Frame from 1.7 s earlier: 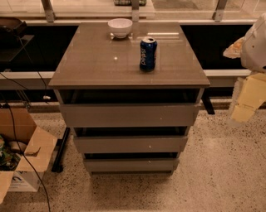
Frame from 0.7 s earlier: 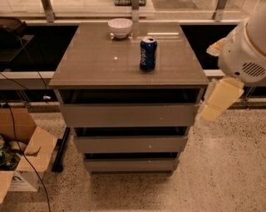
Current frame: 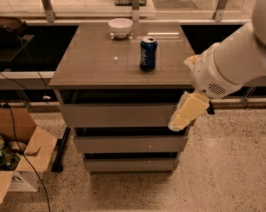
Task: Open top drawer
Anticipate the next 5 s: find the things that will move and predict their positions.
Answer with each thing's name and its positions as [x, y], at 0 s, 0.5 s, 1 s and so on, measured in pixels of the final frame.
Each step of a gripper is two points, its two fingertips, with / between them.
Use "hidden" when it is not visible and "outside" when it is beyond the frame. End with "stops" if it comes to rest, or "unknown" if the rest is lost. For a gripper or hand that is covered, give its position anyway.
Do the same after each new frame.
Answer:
robot gripper with yellow fingers: [173, 128]/[185, 63] [168, 132]/[181, 70] [162, 137]/[176, 77] [161, 142]/[175, 89] [159, 141]/[173, 94] [156, 142]/[171, 98] [153, 140]/[170, 100] [154, 134]/[170, 99] [155, 128]/[171, 99] [157, 123]/[170, 101] [160, 118]/[167, 106]

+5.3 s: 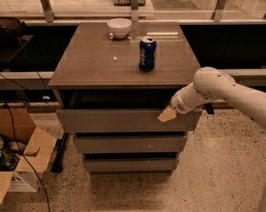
gray top drawer: [129, 112] [129, 112] [130, 111] [130, 113] [129, 117] [129, 120] [129, 122] [130, 124] [130, 125] [129, 129] [130, 131]
robot gripper with yellow fingers: [160, 120]/[167, 106] [159, 122]/[168, 105] [157, 132]/[170, 102] [162, 132]/[170, 108] [166, 134]/[170, 118] [166, 138]/[169, 124] [160, 149]/[170, 122] [161, 158]/[174, 124] [161, 159]/[174, 127] [163, 154]/[171, 135] [162, 159]/[168, 138]

